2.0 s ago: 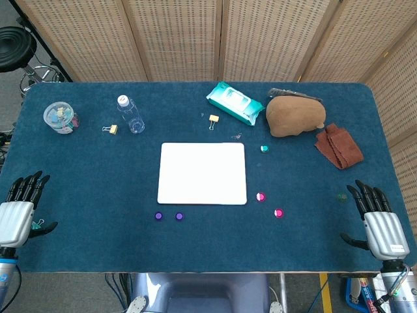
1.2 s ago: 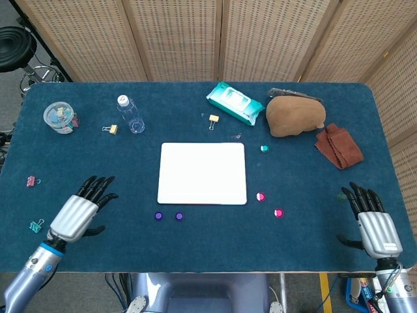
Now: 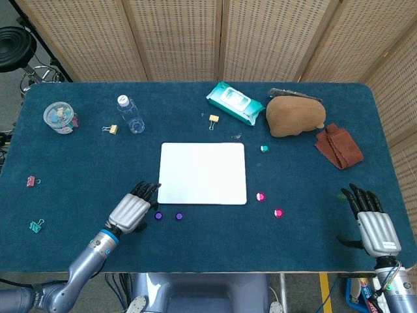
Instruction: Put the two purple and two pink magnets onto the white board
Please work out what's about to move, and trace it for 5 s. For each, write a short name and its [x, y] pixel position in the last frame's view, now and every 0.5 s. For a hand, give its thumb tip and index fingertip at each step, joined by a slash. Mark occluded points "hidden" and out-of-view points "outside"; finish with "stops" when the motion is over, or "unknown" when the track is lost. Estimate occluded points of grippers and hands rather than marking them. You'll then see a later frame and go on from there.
purple magnet: [158, 216] [158, 216] [158, 216] [159, 214] [160, 212] [161, 204] [166, 186] [173, 174] [177, 173] stops
left robot hand: [147, 226]/[156, 209] [149, 225]/[158, 210] [154, 223]/[163, 209] [157, 220]/[164, 209] [158, 217]/[164, 208] [159, 209]/[164, 200] [164, 191]/[168, 182] [171, 182]/[178, 169] [171, 195]/[183, 174] [163, 217]/[176, 202] [170, 223]/[183, 210]
right robot hand: [337, 237]/[341, 189] [337, 237]/[341, 190] [338, 237]/[342, 189] [338, 236]/[344, 188] [339, 236]/[345, 188] [339, 236]/[345, 188] [342, 233]/[350, 185] [345, 230]/[355, 181] stops

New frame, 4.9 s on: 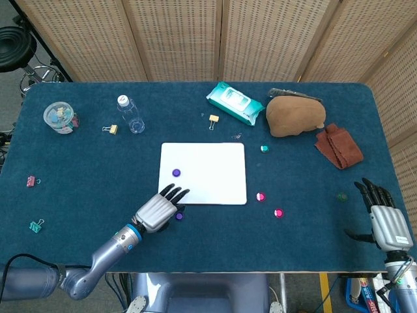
purple magnet: [179, 216] [179, 216] [179, 216] hidden hidden hidden [177, 188] stops
left robot hand: [169, 223]/[182, 211] [175, 222]/[187, 210] [177, 220]/[187, 211] [178, 219]/[186, 211] [177, 218]/[185, 211] [175, 204]/[182, 196] [175, 194]/[181, 185] [175, 192]/[183, 178] [160, 200]/[177, 162] [109, 204]/[116, 159] [71, 212]/[68, 162]
right robot hand: [345, 230]/[354, 182] [346, 230]/[356, 181] [347, 230]/[357, 181] [347, 230]/[358, 181] [347, 230]/[357, 181] [347, 230]/[357, 181] [347, 229]/[358, 181] [347, 229]/[358, 181] [343, 230]/[351, 181] [328, 226]/[328, 178] [286, 219]/[280, 185]

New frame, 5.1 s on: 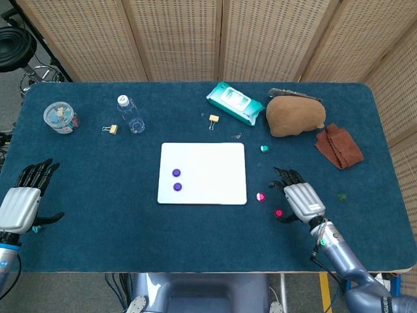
pink magnet: [261, 196] [261, 196] [261, 196] [261, 196] [261, 196] [261, 196] [260, 195] [259, 194] [251, 189] [233, 177] [225, 173]
right robot hand: [277, 218]/[269, 186] [266, 208]/[259, 182] [267, 203]/[264, 183] [266, 203]/[264, 186] [263, 203]/[261, 187] [261, 203]/[259, 189] [261, 201]/[259, 189] [260, 200]/[259, 189] [252, 194]/[250, 184] [233, 183]/[231, 172] [225, 183]/[222, 161]

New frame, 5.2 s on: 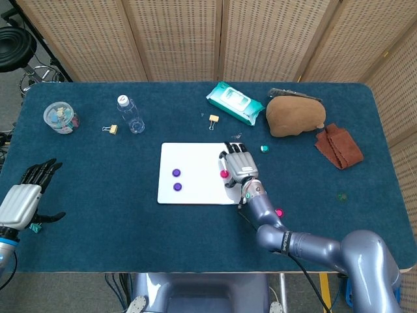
pink magnet: [278, 213] [278, 213] hidden [278, 213] [278, 213] [278, 213] [278, 213] [278, 213] [279, 213] [272, 208] [246, 199]
left robot hand: [66, 213]/[63, 163] [65, 214]/[63, 164] [66, 216]/[65, 166] [67, 217]/[66, 166] [67, 217]/[66, 167] [68, 217]/[67, 168] stops
right robot hand: [225, 185]/[220, 157] [233, 194]/[226, 168] [254, 211]/[247, 187] [271, 219]/[266, 198] [277, 220]/[274, 203] [278, 220]/[276, 205] [279, 219]/[277, 206] [279, 219]/[277, 207] [280, 219]/[279, 207] [274, 214]/[272, 202] [248, 205]/[245, 194]

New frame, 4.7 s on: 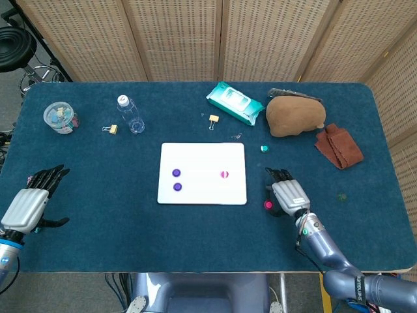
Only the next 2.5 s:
pink magnet: [268, 205] [236, 196] [221, 191] [217, 189] stops
right robot hand: [270, 211]/[268, 199] [237, 202]/[234, 191] [222, 197]/[220, 185] [218, 195]/[216, 184] [219, 193]/[215, 182] [234, 197]/[225, 174]

